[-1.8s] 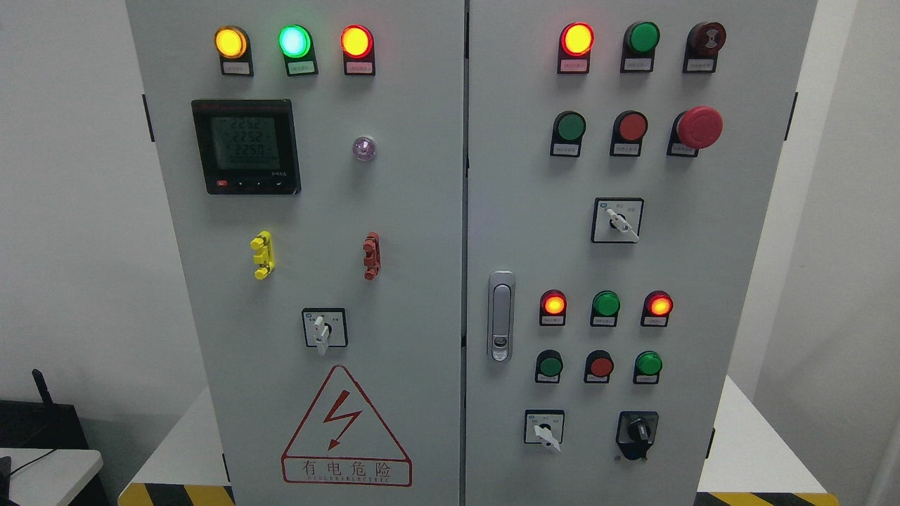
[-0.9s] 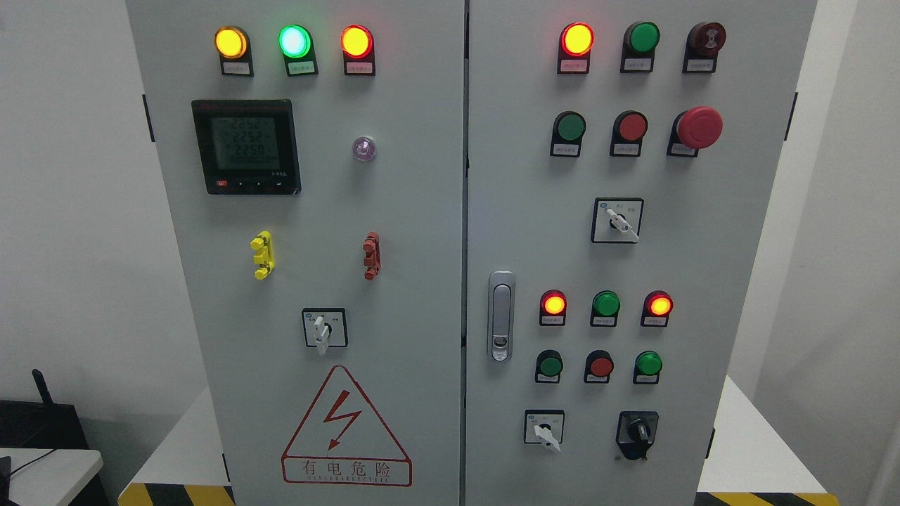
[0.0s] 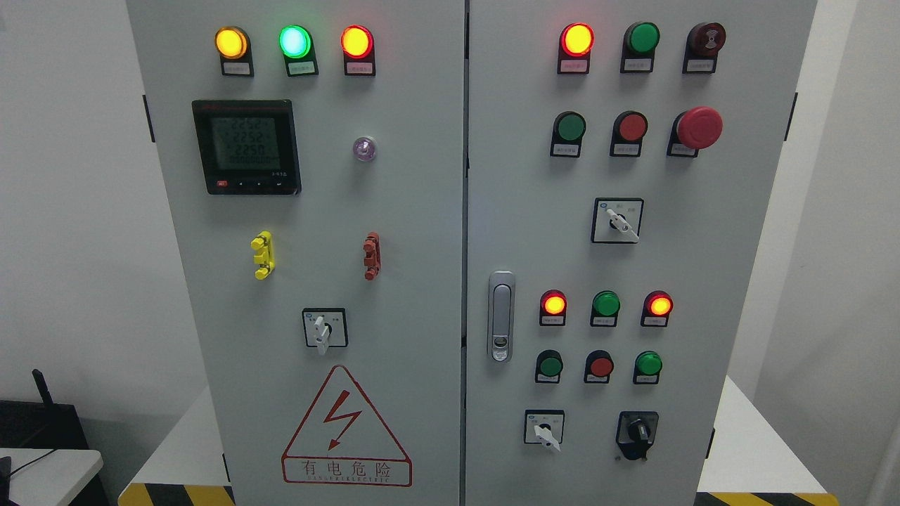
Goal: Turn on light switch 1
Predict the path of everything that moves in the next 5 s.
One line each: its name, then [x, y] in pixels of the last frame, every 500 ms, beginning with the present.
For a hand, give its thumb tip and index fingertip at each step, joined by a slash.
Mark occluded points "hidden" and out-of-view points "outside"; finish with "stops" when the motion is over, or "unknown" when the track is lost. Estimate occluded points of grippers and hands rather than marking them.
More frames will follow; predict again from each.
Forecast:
grey robot hand: outside outside outside outside outside outside [226, 489]/[222, 469] [257, 466]/[247, 450] [283, 439]/[265, 429] [309, 420]/[287, 414] [328, 405]/[305, 401]

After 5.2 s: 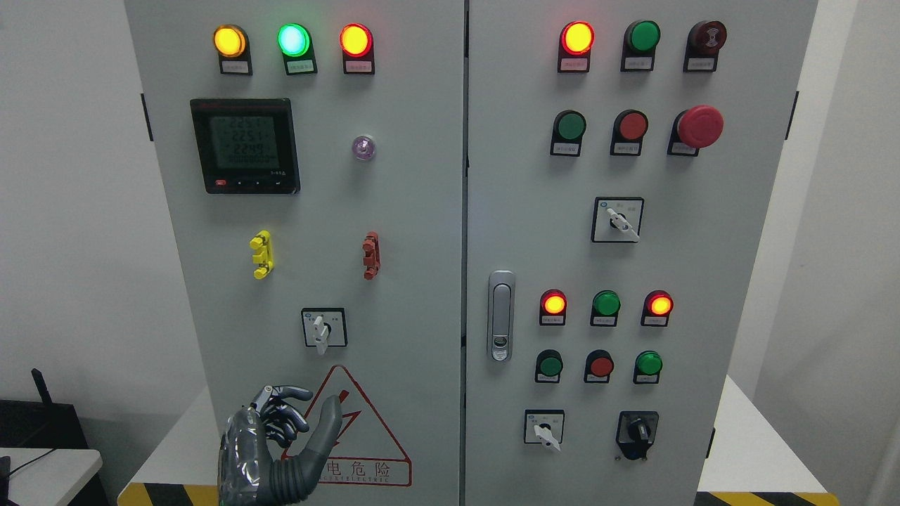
grey robot hand: [333, 398]/[311, 395] [339, 379]/[316, 380] [330, 371]/[309, 374] [330, 352]/[306, 358] [332, 342]/[310, 349] [333, 336]/[311, 346] [333, 334]/[313, 345] [333, 332]/[314, 344] [333, 329]/[315, 342] stops

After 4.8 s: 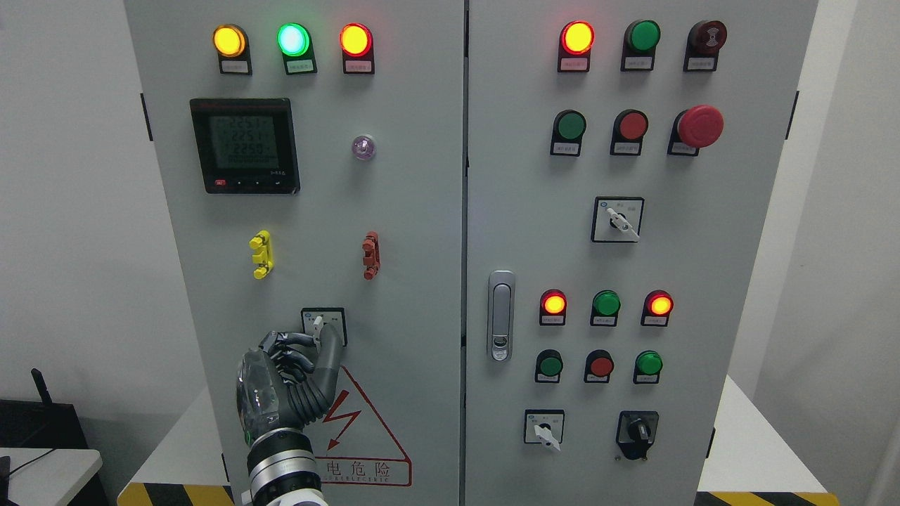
grey robot hand: [328, 326]/[316, 342] [328, 326]/[316, 342] [328, 326]/[316, 342] [326, 326]/[316, 343] [325, 326]/[316, 343] [319, 325]/[312, 342] [320, 320]/[312, 342] [327, 317]/[314, 343] [336, 318]/[319, 346] [334, 329]/[320, 355] [332, 341]/[320, 363]

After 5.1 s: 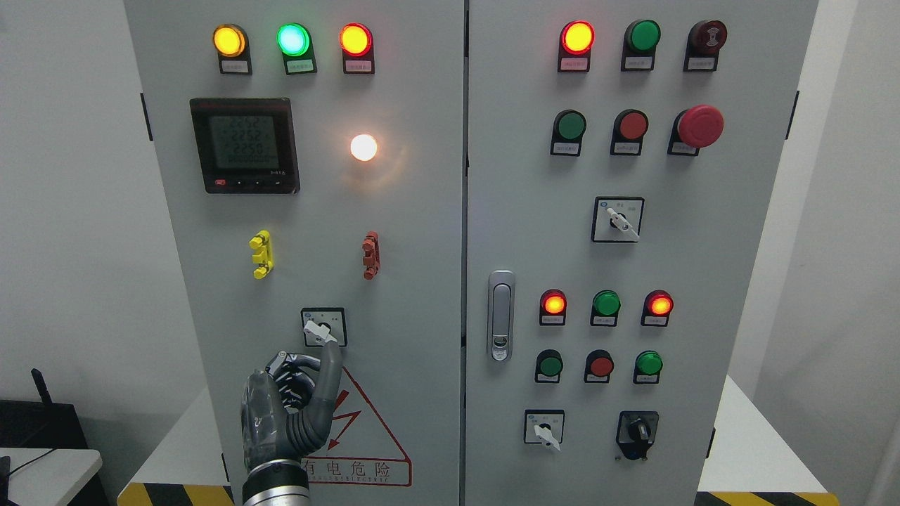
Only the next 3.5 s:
grey robot hand: [332, 343]/[319, 364] [304, 412]/[295, 415] outside outside outside outside outside outside

